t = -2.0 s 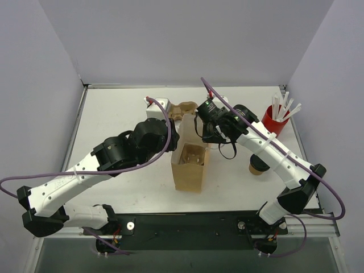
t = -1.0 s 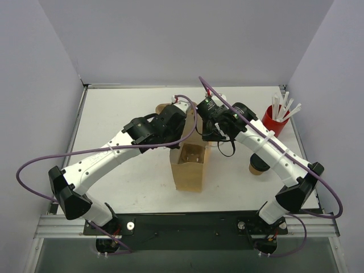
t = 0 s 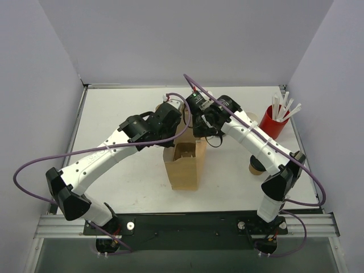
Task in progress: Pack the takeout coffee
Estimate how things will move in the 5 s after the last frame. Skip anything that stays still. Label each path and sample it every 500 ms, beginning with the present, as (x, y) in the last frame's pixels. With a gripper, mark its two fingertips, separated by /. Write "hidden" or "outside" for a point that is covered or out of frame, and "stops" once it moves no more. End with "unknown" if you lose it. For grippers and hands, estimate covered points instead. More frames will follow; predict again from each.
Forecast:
robot's left gripper: (170, 141)/(170, 141) (168, 140)/(168, 140) (167, 141)/(167, 141) (167, 141)/(167, 141) (164, 138)/(170, 138) (158, 135)/(165, 136) stops
robot's right gripper: (199, 135)/(199, 135) (199, 133)/(200, 133) (191, 132)/(200, 131) (189, 124)/(199, 125) (217, 109)/(230, 113) (252, 155)/(266, 163) (256, 157)/(273, 167) (256, 154)/(272, 164) (254, 155)/(270, 164) (255, 157)/(269, 165) (256, 149)/(271, 158)

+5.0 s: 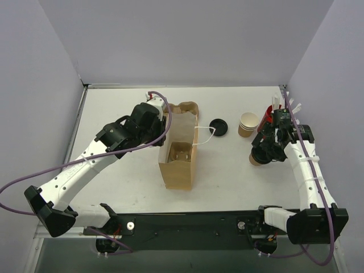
brown paper bag: (179, 151) (179, 151) (174, 148) (172, 148) (175, 150) (186, 149) (193, 148) (202, 148) (204, 150) stops
coffee cup with black lid: (260, 156) (249, 128) (230, 116) (214, 120) (204, 132) (207, 131) (208, 137) (207, 140) (205, 147) (205, 151) hidden
brown pulp cup carrier: (180, 158) (180, 158) (172, 155) (166, 155) hidden hidden hidden hidden hidden hidden hidden
robot's left gripper: (158, 136)/(165, 138) (161, 135)/(165, 136) (162, 131)/(162, 131) (171, 134)/(171, 134) (180, 132)/(180, 132) (189, 130)/(189, 130) (195, 129)/(195, 129) (192, 136)/(192, 136) (188, 136)/(188, 136) stops
robot's right gripper: (256, 148)/(270, 156) (249, 123)/(263, 132) (232, 110)/(246, 118) (214, 114)/(228, 121) (201, 126)/(216, 132) (204, 125)/(219, 131) (204, 129)/(220, 133) (201, 135)/(218, 137) (198, 145)/(214, 144) (199, 152)/(215, 150) (199, 157)/(216, 154)

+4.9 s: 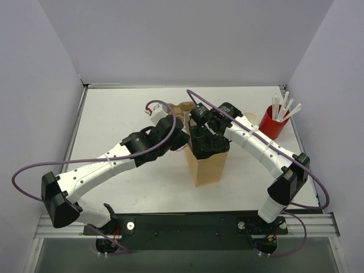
robot's right gripper: (199, 156)/(215, 154) (199, 158)/(215, 155) (199, 160)/(215, 157) stops

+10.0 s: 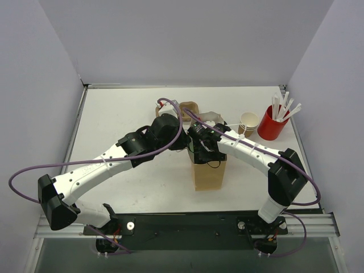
robot's right gripper: (200, 162)/(215, 160) (200, 162)/(215, 160) (200, 162)/(215, 160) (201, 162)/(215, 161) (201, 162)/(215, 161) (201, 161)/(215, 160) (201, 162)/(217, 161) (201, 163)/(219, 162) (202, 164)/(220, 162) stops

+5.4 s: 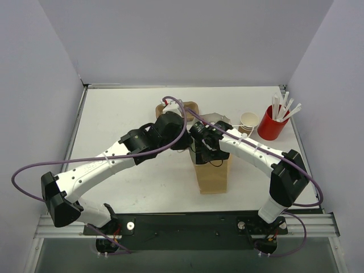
robot's right gripper: (204, 164)/(222, 163) (203, 163)/(222, 162) (202, 162)/(221, 161) (201, 162)/(220, 161) (201, 162)/(220, 161) (200, 162)/(220, 161) (201, 161)/(220, 161) (201, 161)/(220, 161) (200, 159)/(220, 159) stops

